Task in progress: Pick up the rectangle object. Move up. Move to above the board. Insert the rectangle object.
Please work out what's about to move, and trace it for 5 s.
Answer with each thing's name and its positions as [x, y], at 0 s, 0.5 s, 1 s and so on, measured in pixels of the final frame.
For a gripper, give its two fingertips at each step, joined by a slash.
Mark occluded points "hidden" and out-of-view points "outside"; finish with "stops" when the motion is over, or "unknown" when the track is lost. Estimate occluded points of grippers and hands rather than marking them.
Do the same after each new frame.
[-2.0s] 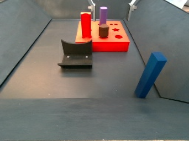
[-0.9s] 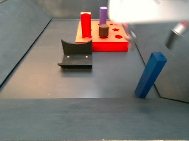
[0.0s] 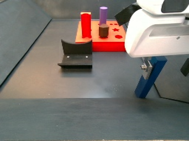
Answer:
blue rectangular block: [151, 75] [151, 75] [151, 75] [152, 75] [150, 74] [151, 70] [156, 60] [155, 46] [143, 29] [130, 13] [119, 6]
gripper: [148, 76]/[182, 74] [146, 74]/[179, 72] [140, 74]/[173, 72] [147, 75]/[162, 74] [145, 74]/[160, 74] [141, 69]/[156, 69] [149, 57]/[165, 57] [156, 38]/[180, 37] [146, 13]/[170, 11] outside outside

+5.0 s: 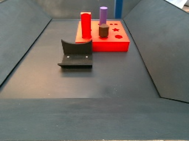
blue rectangular block: [119, 6] [112, 2] hidden hidden hidden hidden hidden [89, 1] [85, 4] [86, 7] [87, 10]
gripper: outside outside outside outside outside outside outside outside outside outside outside/[85, 2]

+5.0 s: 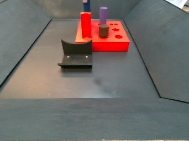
gripper: outside/[85, 2] [85, 2]/[85, 4] [82, 3]/[82, 5] [81, 4]/[80, 6] [84, 2]/[84, 5] [84, 2]/[83, 4] outside/[80, 2] [85, 1]/[84, 3] [86, 1]/[86, 3] [83, 1]/[82, 4] [89, 4]/[89, 6]

